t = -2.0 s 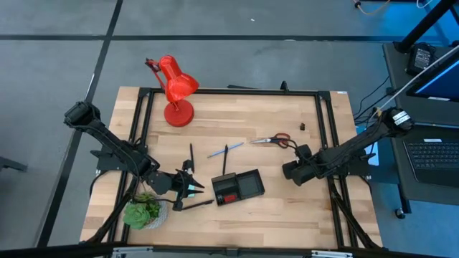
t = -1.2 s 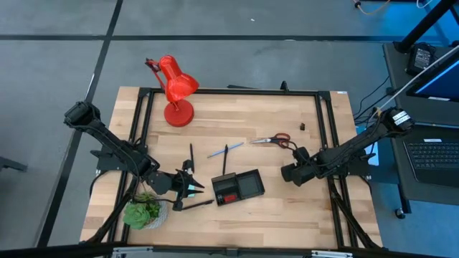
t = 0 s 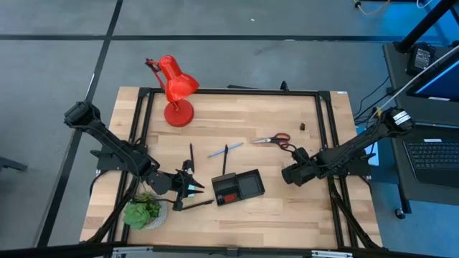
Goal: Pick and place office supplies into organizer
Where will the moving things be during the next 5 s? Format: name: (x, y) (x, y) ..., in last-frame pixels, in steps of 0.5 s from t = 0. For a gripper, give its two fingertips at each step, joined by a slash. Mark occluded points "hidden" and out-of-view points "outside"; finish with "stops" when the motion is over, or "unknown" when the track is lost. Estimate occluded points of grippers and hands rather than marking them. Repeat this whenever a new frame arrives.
black binder clip: hidden hidden (252, 184) (238, 193) (229, 196) (224, 197) stops
robot's right gripper: (292, 169)/(292, 169) (282, 168)/(282, 168) (256, 187)/(256, 187) (240, 201)/(240, 201) (237, 197)/(237, 197) (236, 196)/(236, 196) (236, 197)/(236, 196) (236, 197)/(236, 196) (236, 198)/(236, 195) (236, 202)/(235, 195) (246, 201)/(245, 194)

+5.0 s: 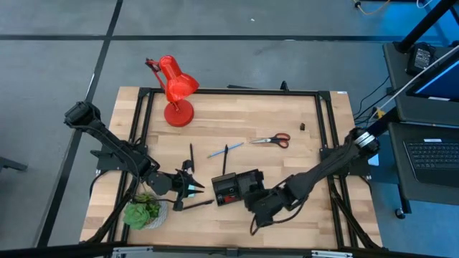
robot's left gripper: (204, 188)/(204, 192) (202, 196)/(201, 200) (203, 194)/(202, 198) (205, 191)/(203, 199) (207, 185)/(205, 193) (207, 181)/(205, 189) (209, 197)/(207, 204) (209, 201)/(209, 208) (209, 197)/(210, 204) stops
robot's right gripper: (246, 201)/(245, 194) (260, 192)/(260, 186) (274, 182)/(273, 176) (276, 181)/(274, 175) (276, 181)/(274, 175) (274, 178)/(273, 172) stops

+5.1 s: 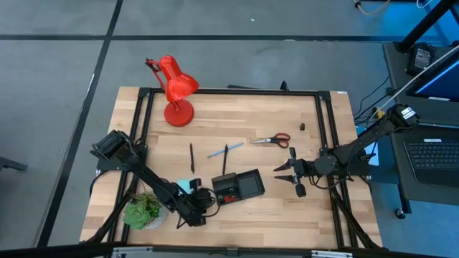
black pen: (197, 205) (198, 205) (198, 205) (212, 193) (232, 179) (242, 182) (238, 181) (229, 182) (228, 183) stops
robot's left gripper: (209, 199)/(210, 204) (209, 200)/(209, 203) (208, 201)/(207, 204) (215, 190)/(215, 193) (232, 178)/(232, 181) (246, 182)/(246, 185) (244, 175)/(244, 177) (236, 175)/(236, 177) (235, 175)/(236, 178) (236, 172)/(237, 176) (226, 160)/(228, 164)

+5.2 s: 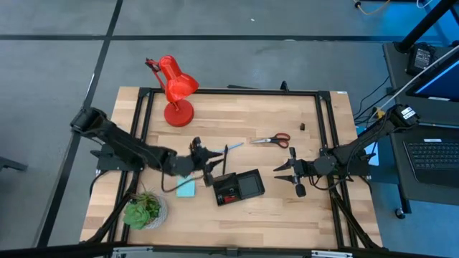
robot's left gripper: (223, 154)/(224, 159) (224, 151)/(226, 156) (223, 154)/(226, 158) (223, 154)/(227, 158) (221, 153)/(224, 156) (223, 153)/(227, 157) (224, 155)/(228, 158) (224, 157)/(228, 161) (221, 157)/(225, 160) (217, 159)/(221, 163) (218, 163)/(219, 165)

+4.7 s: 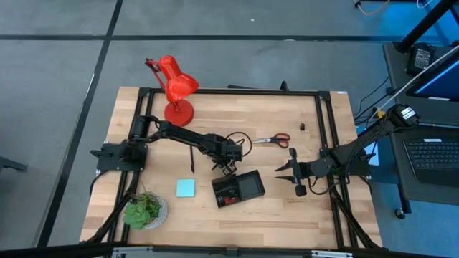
black pen: (224, 158) (227, 156) (223, 160) (221, 161) (223, 165) (227, 170) (230, 179) (229, 185) (227, 188) (226, 190) (226, 192)
robot's left gripper: (218, 161)/(220, 164) (218, 164)/(218, 165) (216, 163)/(216, 165) (212, 164)/(213, 165) (214, 160)/(215, 161) (224, 166)/(224, 167) (239, 178)/(240, 180) (237, 184)/(238, 185) (229, 185)/(230, 186) (231, 189)/(231, 190) (230, 188)/(230, 190)

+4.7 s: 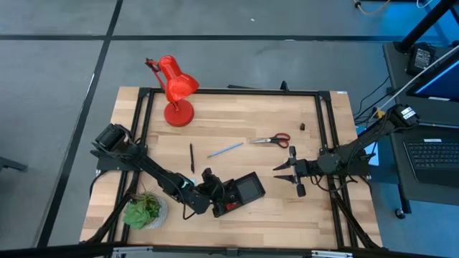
robot's left gripper: (230, 189)/(231, 190) (230, 188)/(231, 191) (233, 194)/(234, 197) (226, 188)/(227, 192) (208, 164)/(210, 167) (202, 162)/(204, 166) (190, 156)/(196, 161) (189, 162)/(195, 165) (189, 165)/(194, 167) (189, 168)/(195, 171) (191, 168)/(196, 171)

